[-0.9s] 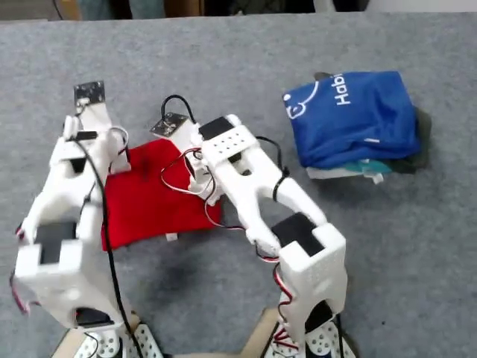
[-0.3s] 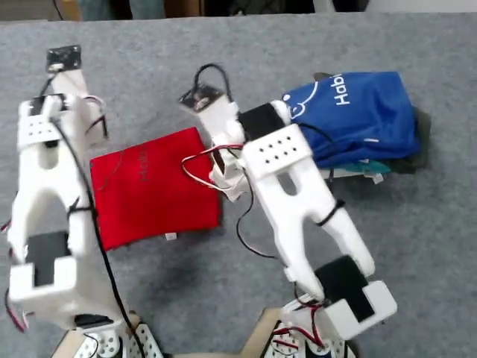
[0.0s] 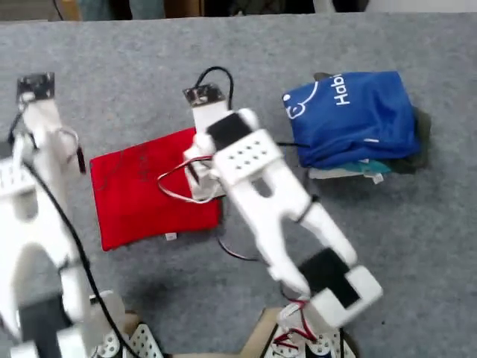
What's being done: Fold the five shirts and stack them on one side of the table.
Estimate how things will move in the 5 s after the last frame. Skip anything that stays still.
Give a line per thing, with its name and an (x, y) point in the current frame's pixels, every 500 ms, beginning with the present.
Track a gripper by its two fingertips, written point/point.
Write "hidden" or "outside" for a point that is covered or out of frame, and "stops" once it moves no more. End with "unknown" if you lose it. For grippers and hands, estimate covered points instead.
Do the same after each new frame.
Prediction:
red folded shirt: (154, 189) (154, 189) (154, 189) (153, 188) (173, 166) (285, 113) (339, 105) (362, 105) stops
left gripper: (83, 174)/(73, 177) (91, 219)/(83, 223) (91, 219)/(83, 224) (91, 219)/(83, 224) (91, 219)/(83, 224) (91, 219)/(83, 224) (92, 221)/(85, 225) (105, 225)/(97, 230) (113, 241)/(104, 244) (111, 251)/(102, 253) (109, 254)/(100, 255)
right gripper: (198, 189)/(217, 195) (171, 198)/(196, 197) (171, 192)/(192, 189) (173, 185)/(181, 183) (196, 142)/(203, 139) (303, 98)/(311, 97) (370, 100)/(377, 102) (405, 97)/(413, 106) (414, 120)/(424, 134) (399, 162)/(408, 173) (369, 202)/(378, 209)

